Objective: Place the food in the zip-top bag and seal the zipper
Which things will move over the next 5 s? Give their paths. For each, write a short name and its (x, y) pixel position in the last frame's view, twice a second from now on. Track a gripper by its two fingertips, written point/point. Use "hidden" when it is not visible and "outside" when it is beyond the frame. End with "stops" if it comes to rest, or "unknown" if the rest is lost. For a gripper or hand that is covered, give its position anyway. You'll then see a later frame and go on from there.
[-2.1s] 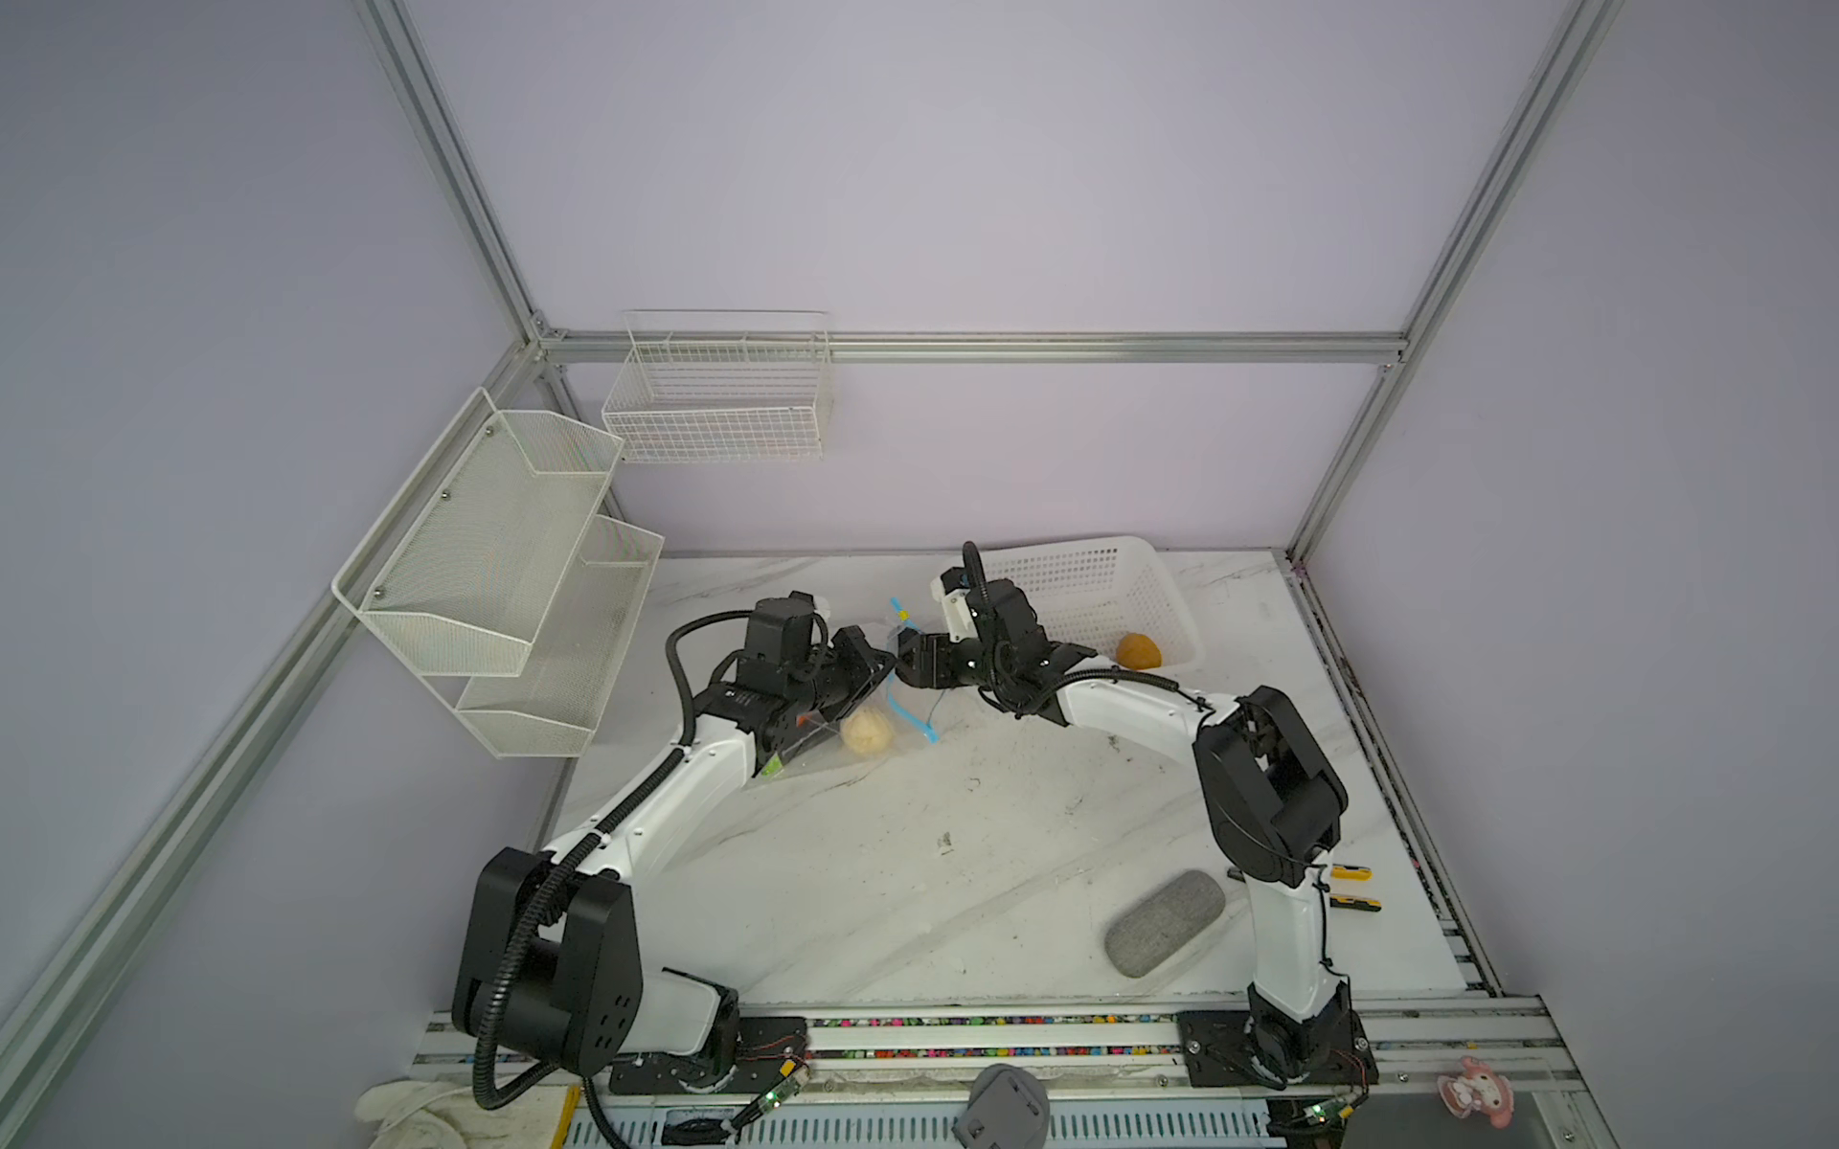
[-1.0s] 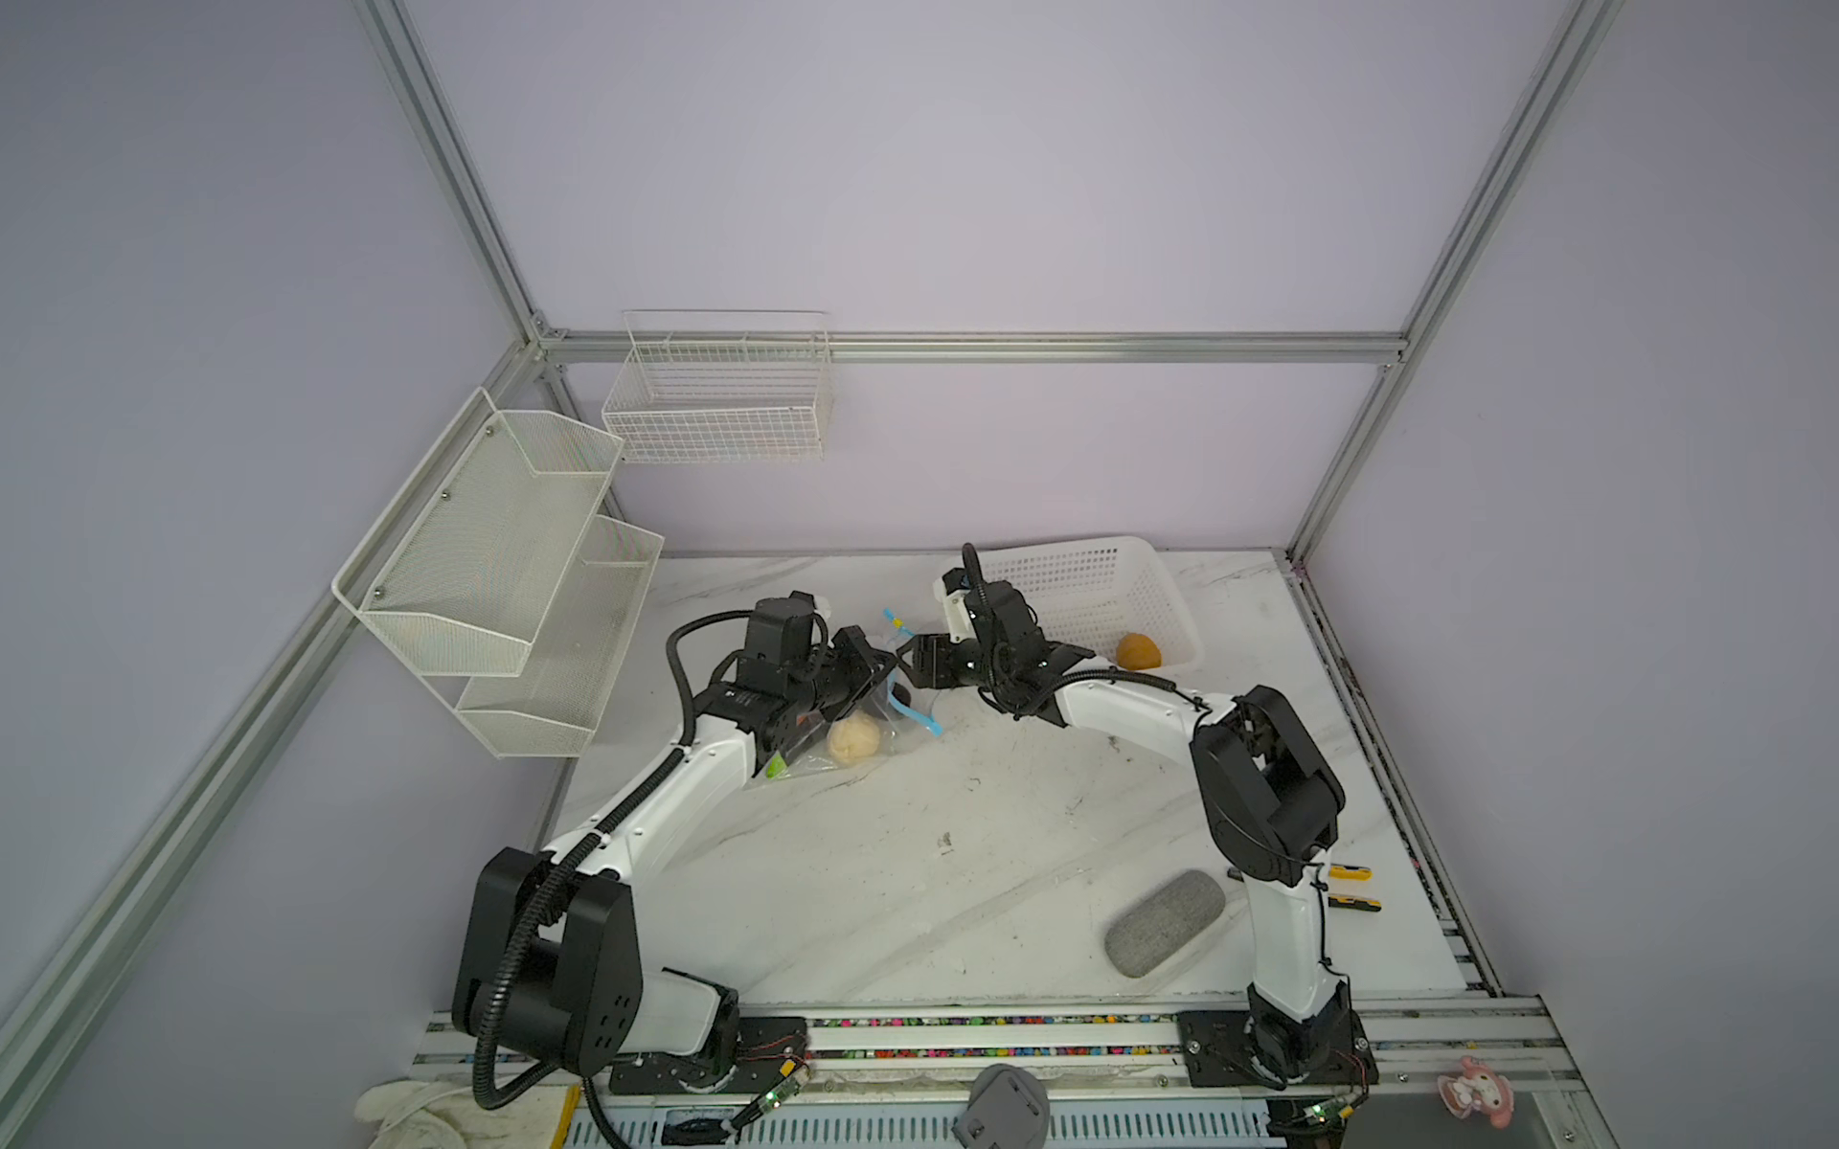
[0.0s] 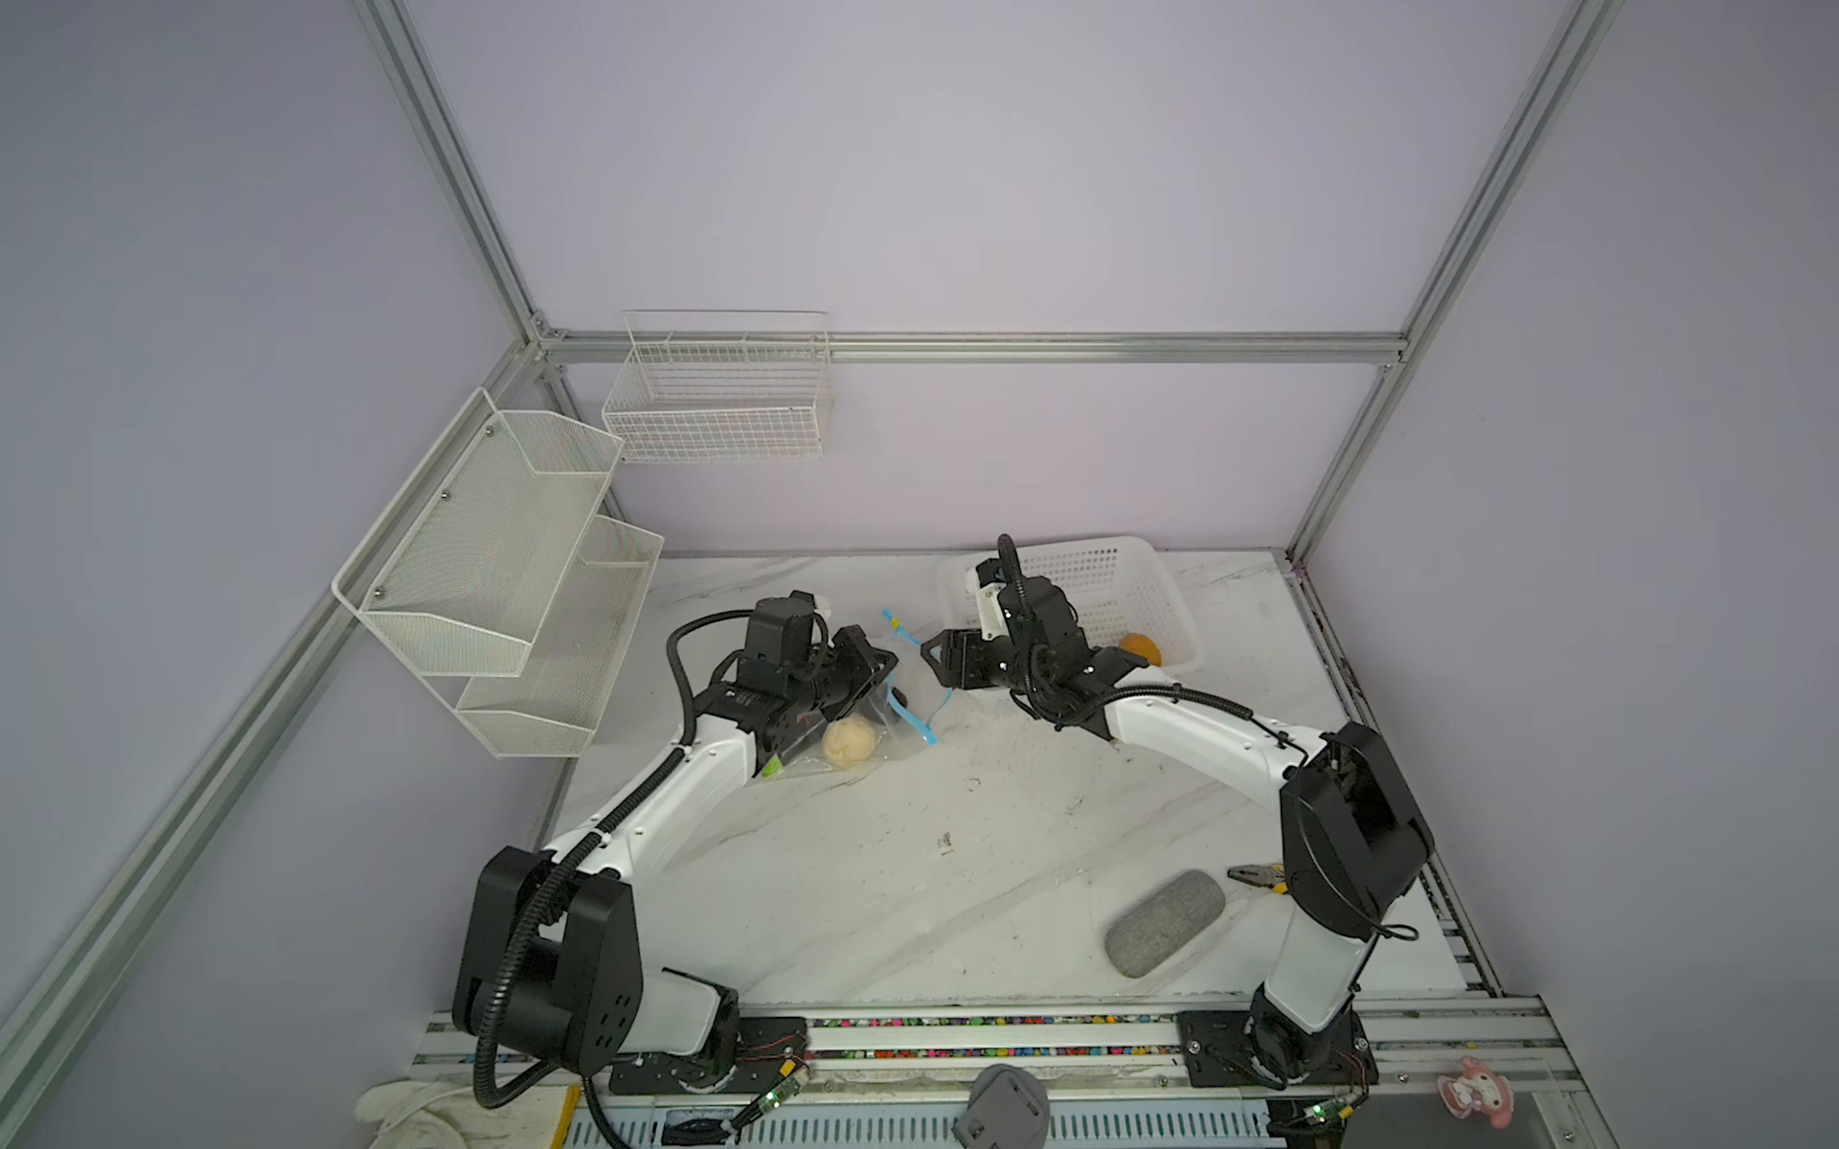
robot's right gripper: (924, 648)/(962, 647) (981, 634)/(1021, 634) (1002, 633)/(1048, 630) (1016, 652)/(1071, 642) (1028, 651)/(1084, 642) (1025, 657)/(1084, 648) (1025, 658)/(1074, 652) stops

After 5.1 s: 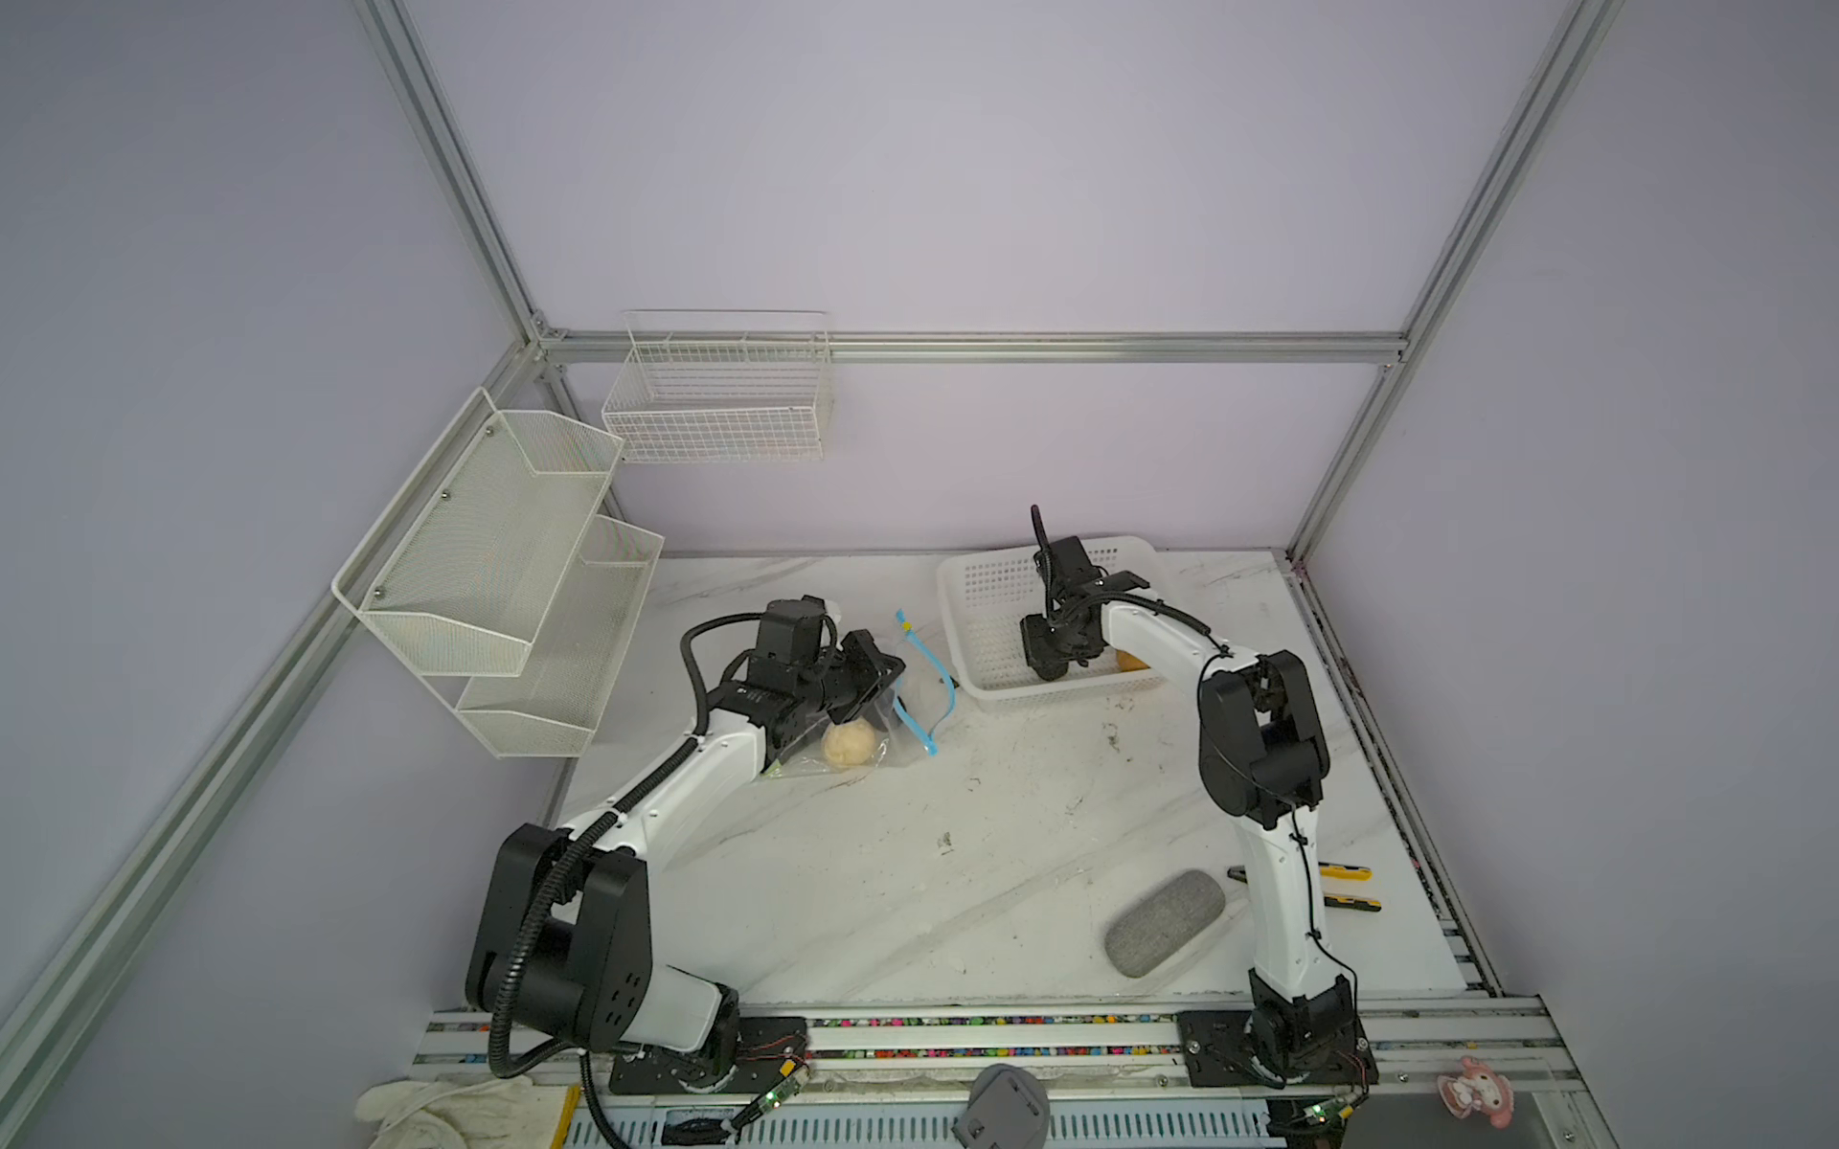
dark avocado: (1049, 664) (1049, 664) (1049, 664) (1046, 658) (1041, 629) (989, 645) (940, 664) (920, 674) (915, 685) stops
robot's right gripper: (1029, 650)/(1067, 646) (1028, 635)/(1070, 631) (1028, 659)/(1073, 654) (1031, 659)/(1062, 655) (1024, 634)/(1055, 633) (971, 656)/(1000, 652) (927, 670)/(954, 663) (905, 686)/(931, 678) (906, 700)/(932, 692) (887, 707)/(911, 698) (869, 695)/(893, 688)

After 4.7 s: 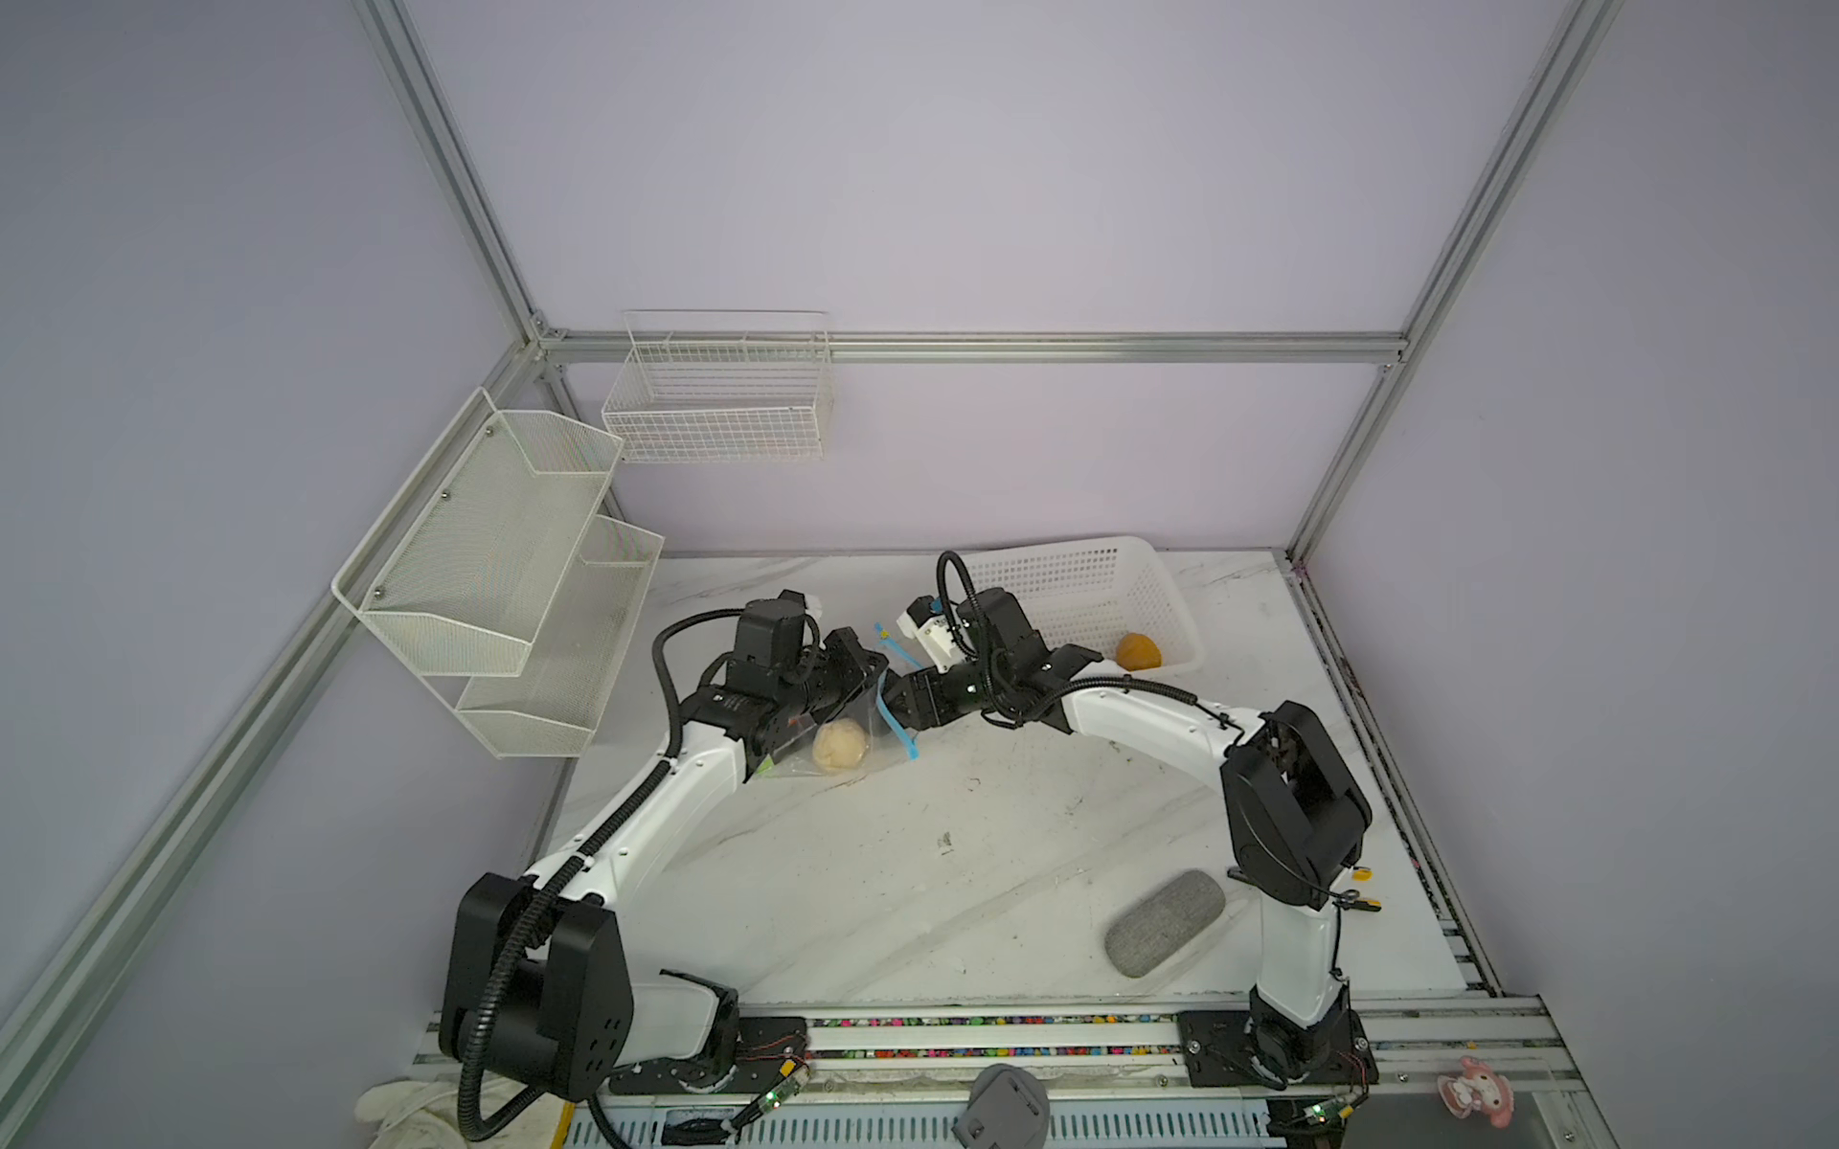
dark avocado: (908, 698) (901, 681) (894, 666) (899, 681) (894, 691) (882, 706) (868, 724) stops
robot's right gripper: (878, 709)/(902, 700) (869, 681)/(894, 675) (870, 668)/(897, 664) (871, 687)/(897, 683) (871, 695)/(902, 691) (867, 687)/(902, 682) (878, 676)/(913, 672) (912, 654)/(954, 646) (987, 620)/(1033, 615) (1043, 599)/(1090, 594) (1105, 617)/(1150, 614)

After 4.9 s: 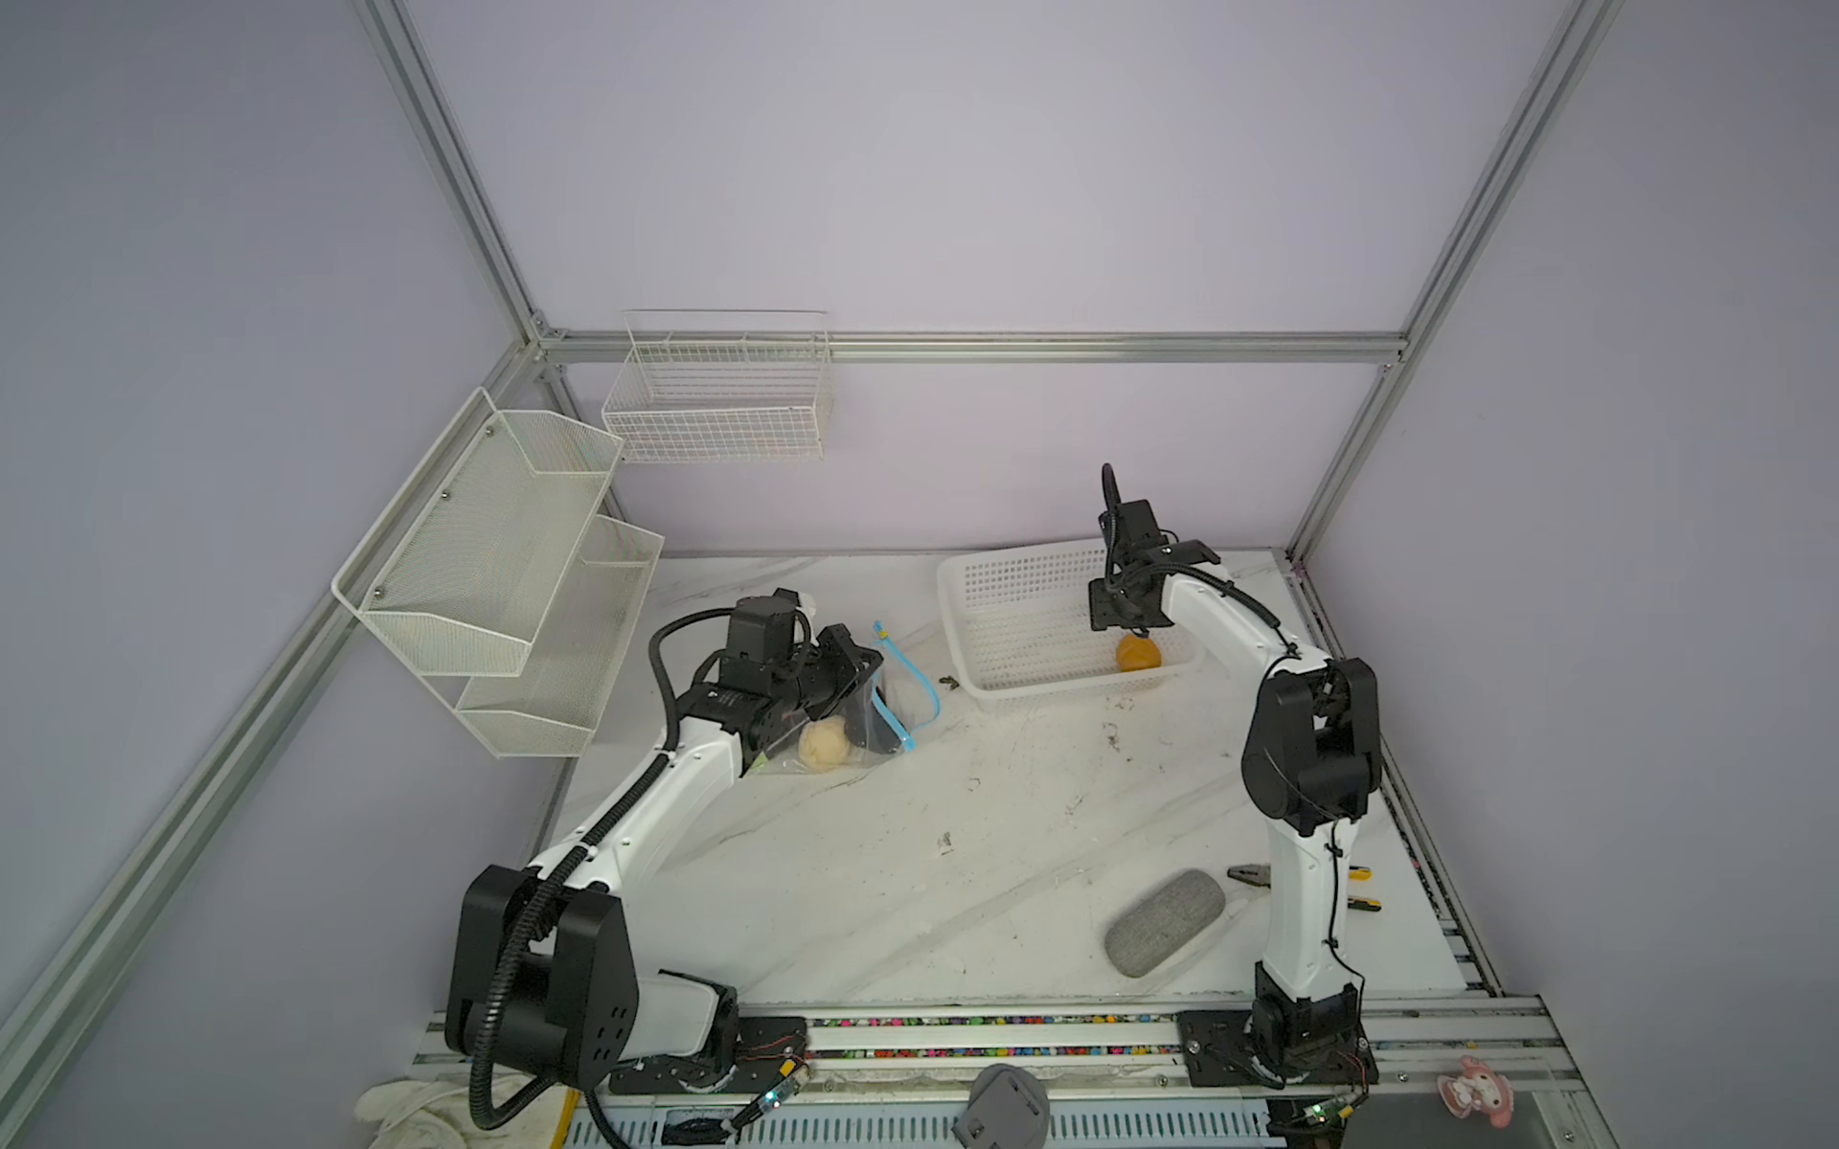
yellow-orange food item: (1138, 652) (1138, 652) (1138, 652) (1136, 653) (1131, 655) (1129, 655) (1127, 655) (1124, 655) (1114, 655) (1095, 654) (1068, 652)
robot's right gripper: (1101, 614)/(1146, 611) (1110, 627)/(1154, 624) (1113, 639)/(1160, 636) (1108, 653)/(1162, 649) (1108, 659)/(1161, 654) (1107, 659)/(1152, 656) (1108, 658)/(1148, 656) (1105, 655)/(1145, 653) (1097, 653)/(1136, 651) (1079, 646)/(1117, 646) (1044, 644)/(1082, 643)

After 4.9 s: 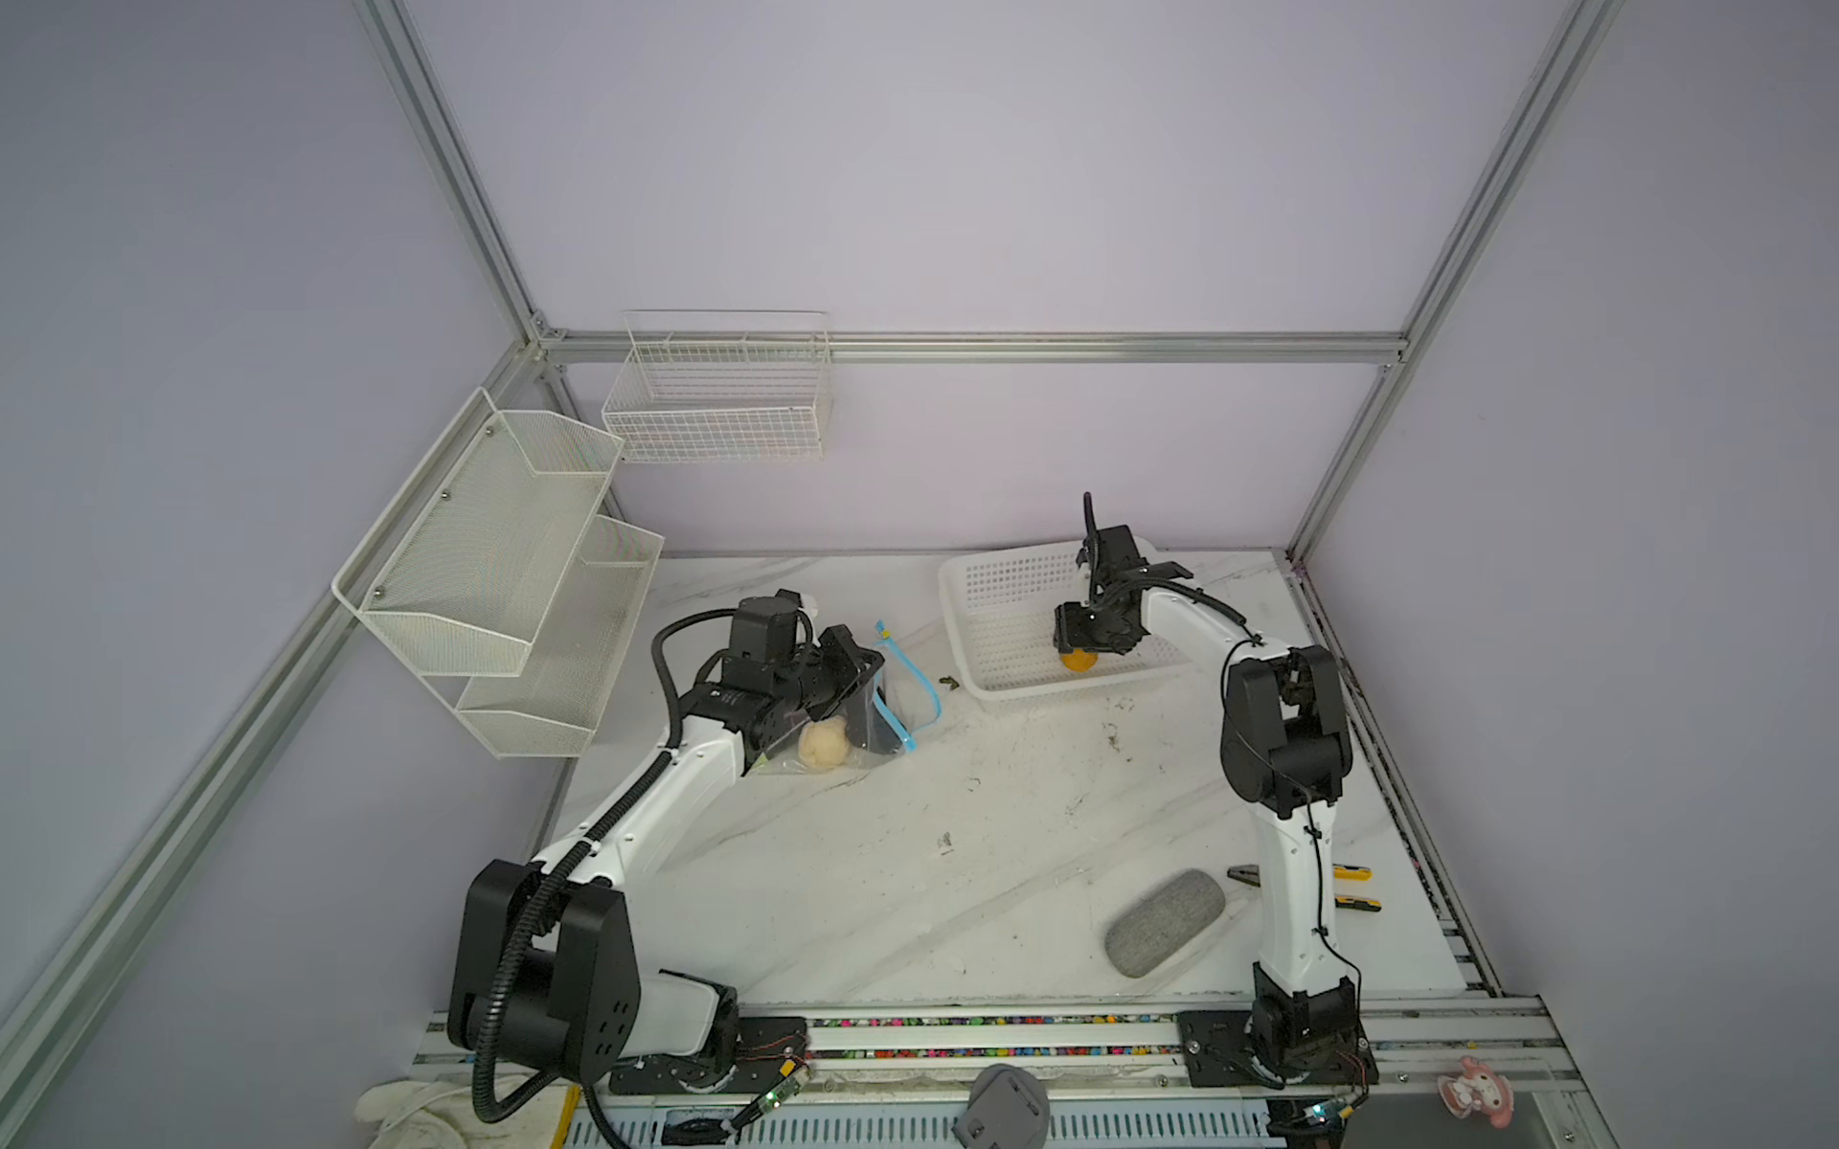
yellow-orange food item: (1077, 652) (1033, 651) (988, 649) (948, 664) (917, 681) (909, 689) (905, 695) stops
robot's right gripper: (1054, 642)/(1092, 642) (1020, 642)/(1057, 640) (964, 638)/(996, 637) (925, 662)/(952, 656) (893, 682)/(917, 673) (885, 694)/(908, 685) (877, 700)/(901, 691) (869, 698)/(892, 689) (864, 701)/(888, 693) stops

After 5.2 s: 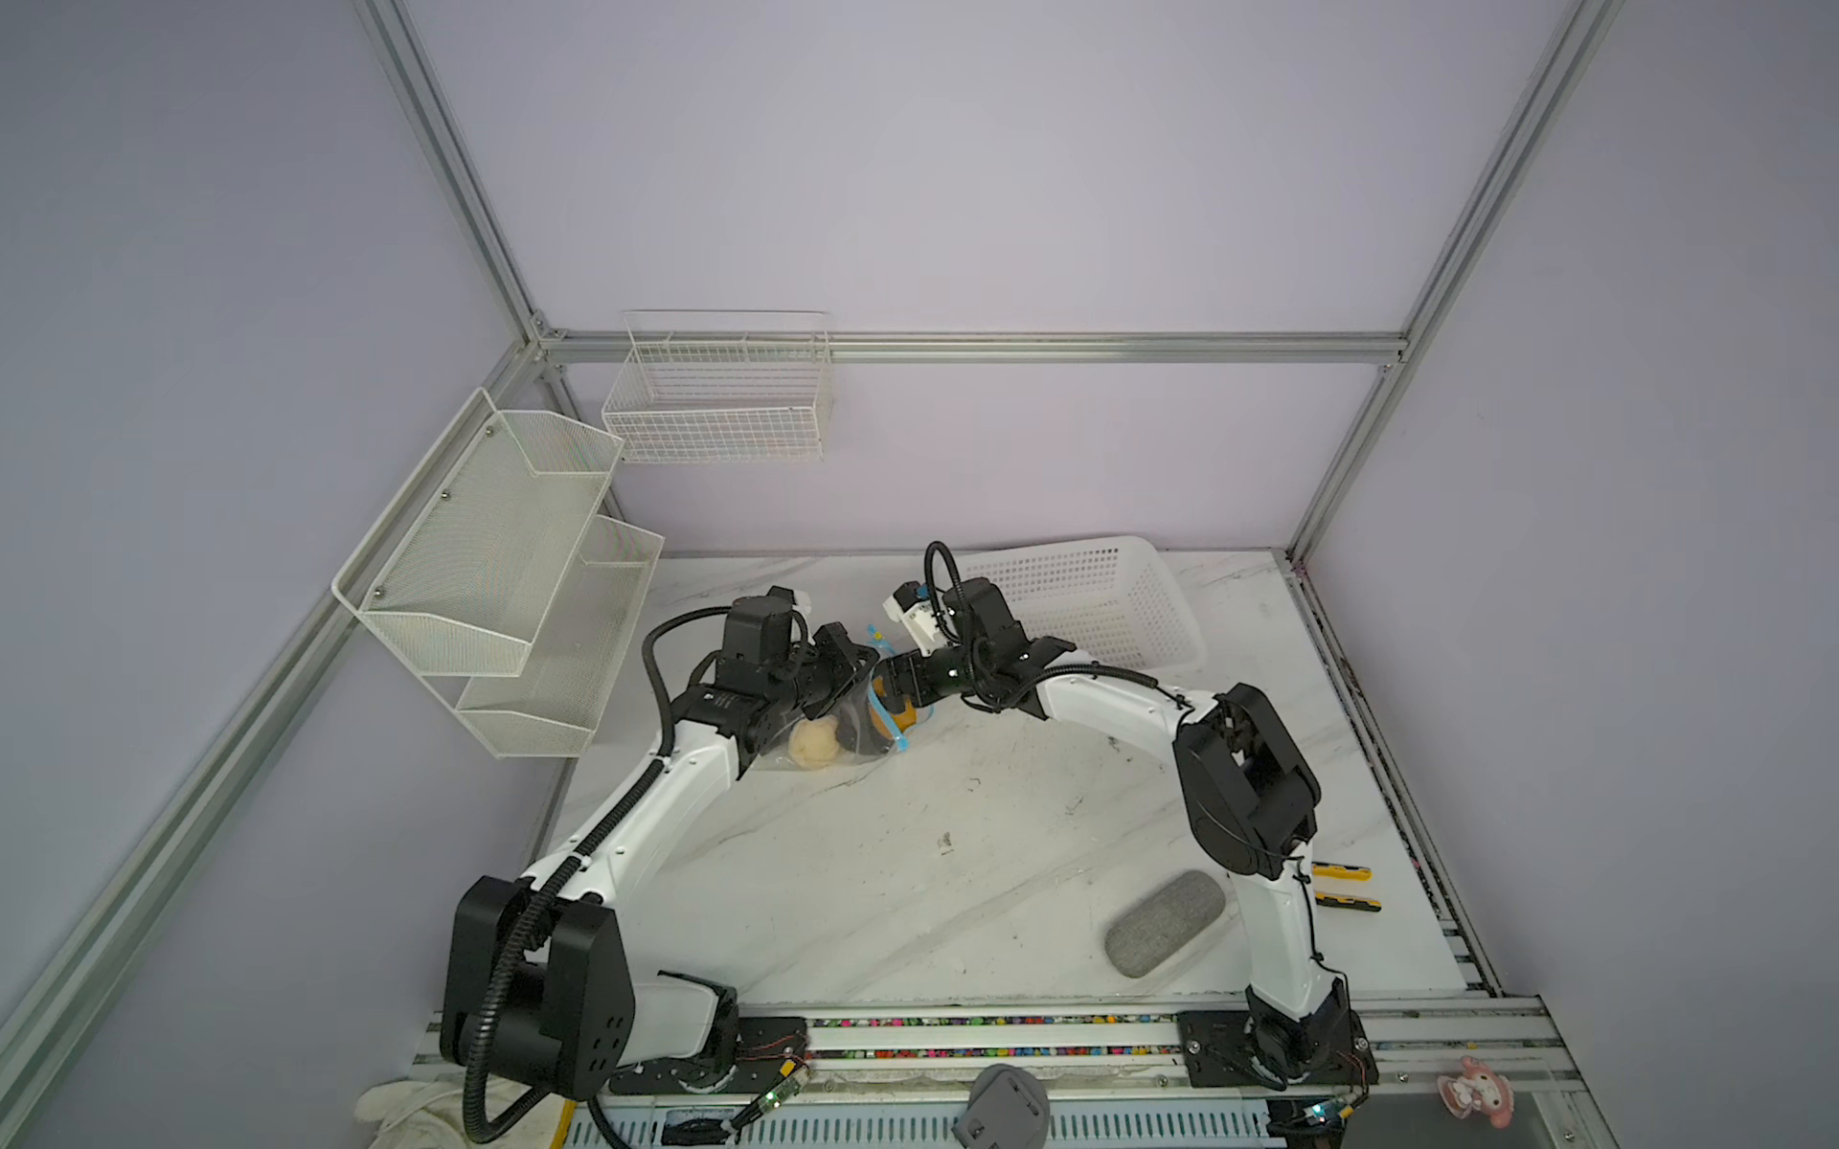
white perforated plastic basket: (1069, 615) (1069, 615) (1069, 615) (1069, 615) (1069, 615) (1068, 609) (1058, 582) stops
robot's left gripper: (878, 656)/(879, 655) (875, 652)/(875, 651) (860, 620)/(861, 619) (860, 615)/(860, 614) (862, 617)/(863, 617) (862, 618)/(862, 617) (863, 622)/(863, 621) (863, 623)/(864, 622) (863, 627)/(864, 626) (863, 628)/(863, 627) (859, 646)/(860, 645)
robot's right gripper: (854, 691)/(888, 678) (851, 685)/(876, 680) (837, 650)/(863, 647) (854, 631)/(889, 626) (987, 668)/(1026, 659) (1078, 698)/(1110, 694) (1063, 654)/(1092, 652) (1039, 648)/(1070, 651) (955, 668)/(977, 682) (928, 697)/(940, 704) (917, 674)/(919, 675)

